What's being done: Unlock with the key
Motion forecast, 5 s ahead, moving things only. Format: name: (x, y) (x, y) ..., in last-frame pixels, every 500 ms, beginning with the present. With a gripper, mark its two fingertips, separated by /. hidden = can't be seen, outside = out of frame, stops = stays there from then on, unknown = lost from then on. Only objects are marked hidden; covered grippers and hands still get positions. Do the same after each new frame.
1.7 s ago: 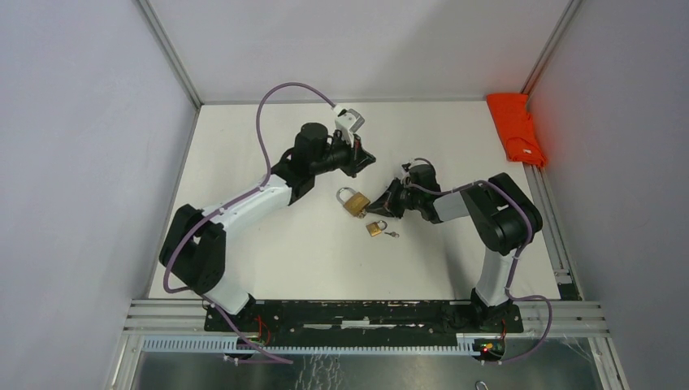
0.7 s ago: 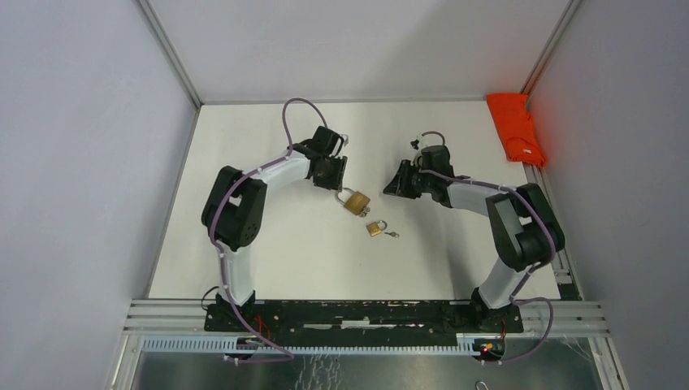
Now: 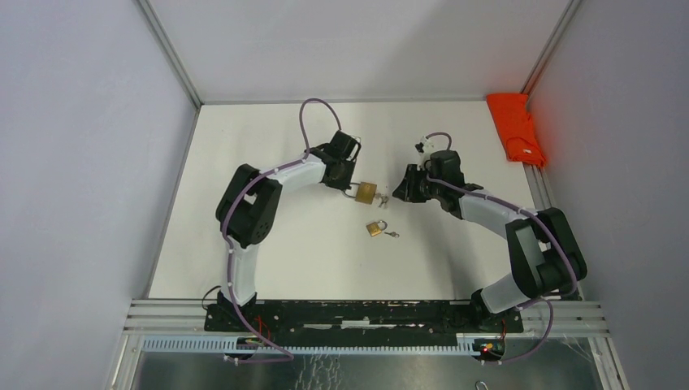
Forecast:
robot's left gripper: (345, 190)/(345, 190) (345, 192)/(345, 192) (344, 193)/(344, 193) (344, 199)/(344, 199) (347, 201)/(347, 201) (346, 198)/(346, 198) (336, 186)/(336, 186) (309, 154)/(309, 154) (297, 153)/(297, 153) (299, 158)/(299, 158) (302, 159)/(302, 159)
robot's right gripper: (394, 193)/(399, 193) (389, 197)/(394, 195) (380, 199)/(385, 197) (376, 204)/(382, 202) (381, 205)/(386, 203) (391, 205)/(396, 202) (380, 201)/(384, 197) (372, 204)/(374, 200) (373, 204)/(376, 200) (372, 202)/(375, 196) (367, 201)/(370, 194)

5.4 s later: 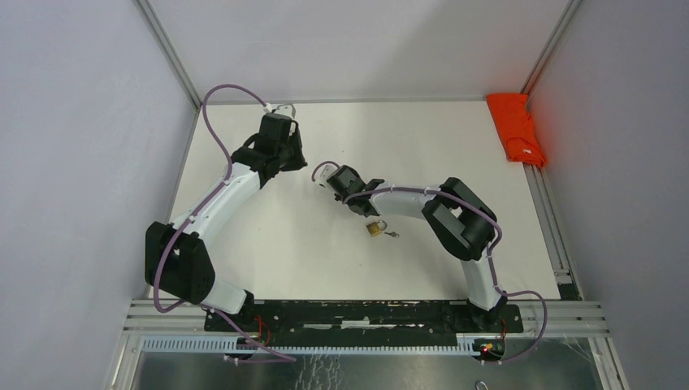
robot's left gripper: (303, 161)/(303, 161) (306, 161)/(306, 161) (327, 173)/(327, 173) (337, 176)/(337, 176) stops
robot's right gripper: (365, 197)/(368, 191) (360, 190)/(360, 190) (356, 189)/(356, 189) (352, 190)/(352, 190) (353, 192)/(355, 190) (364, 193)/(369, 188) (365, 192)/(370, 186) (360, 193)/(365, 187) (361, 194)/(365, 188) (359, 190)/(360, 188) (357, 186)/(357, 186)

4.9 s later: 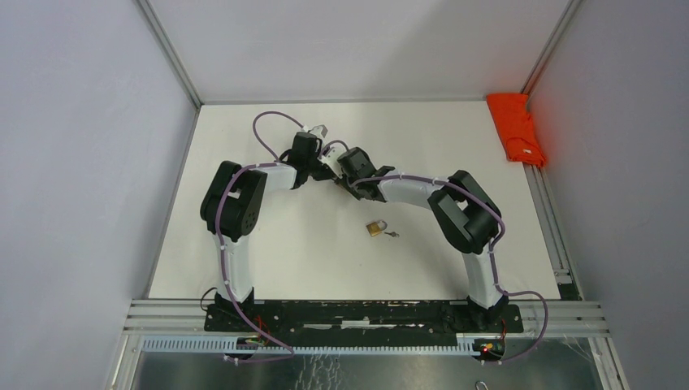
robot's left gripper: (341, 174)/(341, 174) (340, 173)/(340, 173) (340, 174)/(340, 174) (330, 173)/(330, 173) stops
robot's right gripper: (357, 186)/(357, 186) (355, 185)/(355, 185) (355, 186)/(358, 184) (358, 187)/(367, 178) (340, 183)/(354, 164) (338, 187)/(351, 168) (341, 184)/(349, 172) (356, 179)/(365, 173) (350, 192)/(363, 179) (358, 180)/(366, 169) (351, 177)/(357, 167)

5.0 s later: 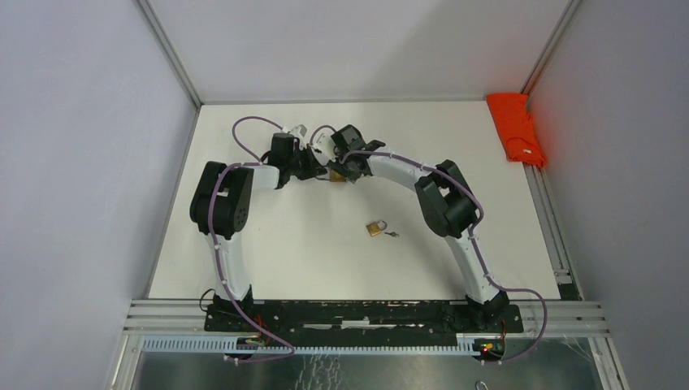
bunch of keys on a ring: hidden (355, 182) (351, 189) (348, 196) (348, 196) (349, 196) (350, 196) (354, 194) (358, 192) stops
robot's left gripper: (326, 171)/(326, 171) (327, 172)/(327, 172) (331, 174)/(331, 174) (320, 173)/(320, 173) (267, 136)/(268, 135) (267, 143)/(268, 142) (279, 148)/(279, 148) (287, 147)/(287, 147) (337, 151)/(337, 151) (344, 171)/(344, 171) (338, 180)/(338, 180)
robot's right gripper: (350, 176)/(356, 167) (349, 179)/(351, 176) (344, 194)/(345, 193) (347, 192)/(360, 185) (313, 181)/(330, 161) (330, 189)/(343, 174) (334, 190)/(345, 178) (345, 182)/(356, 176) (345, 182)/(354, 179) (348, 180)/(356, 179) (351, 177)/(358, 177)

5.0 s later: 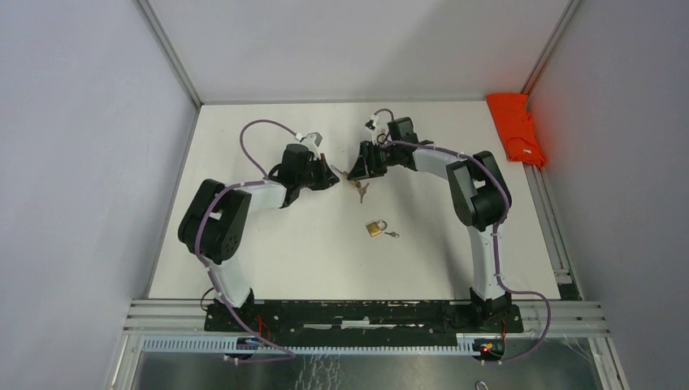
large brass padlock: (346, 173) (346, 173) (348, 173) (353, 170) (358, 165) (358, 165) (358, 165) (358, 165) (358, 165) stops
bunch of keys on a ring: (362, 191) (362, 191) (363, 189) (368, 183) (372, 179) (372, 179) (372, 179) (372, 179) (373, 178) (373, 172) (369, 181)
robot's left gripper: (338, 179)/(338, 179) (343, 142)/(343, 142) (337, 190)/(337, 190) (335, 192)/(335, 192) (337, 194)/(337, 194) (330, 181)/(330, 181) (310, 165)/(310, 165) (311, 159)/(311, 159) (352, 136)/(352, 136) (354, 156)/(354, 156) (348, 170)/(348, 170)
robot's right gripper: (351, 177)/(358, 177) (351, 177)/(358, 177) (350, 177)/(358, 177) (360, 163)/(368, 164) (368, 161)/(376, 166) (376, 145)/(376, 145) (339, 147)/(339, 147) (341, 156)/(341, 156) (388, 134)/(388, 134) (384, 164)/(384, 164) (362, 177)/(362, 177)

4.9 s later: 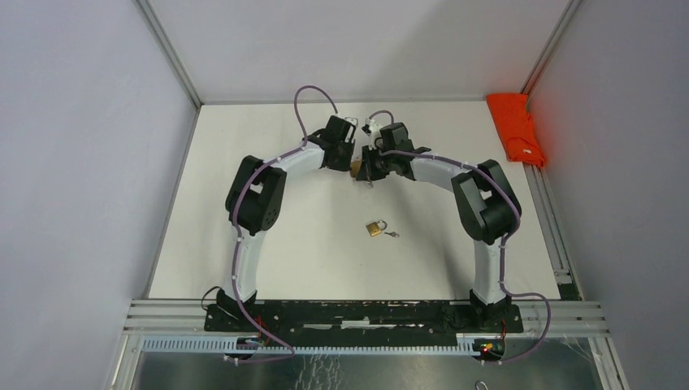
bunch of keys on a ring: (369, 181) hidden hidden hidden hidden (342, 165) hidden (342, 165) stops
robot's left gripper: (348, 169)/(348, 169) (354, 161)/(354, 161) (371, 165)/(371, 165) (376, 176)/(376, 176) (363, 177)/(363, 177) (350, 138)/(352, 138) (356, 163)/(356, 163) (345, 173)/(345, 173) (341, 177)/(341, 177) stops
robot's right gripper: (359, 177)/(359, 177) (370, 173)/(370, 173) (371, 161)/(371, 161) (366, 145)/(366, 145) (371, 148)/(374, 148) (385, 118)/(411, 109) (391, 207)/(401, 203) (391, 224)/(397, 221) (376, 216)/(381, 213) (393, 218)/(404, 210) (399, 238)/(409, 228)

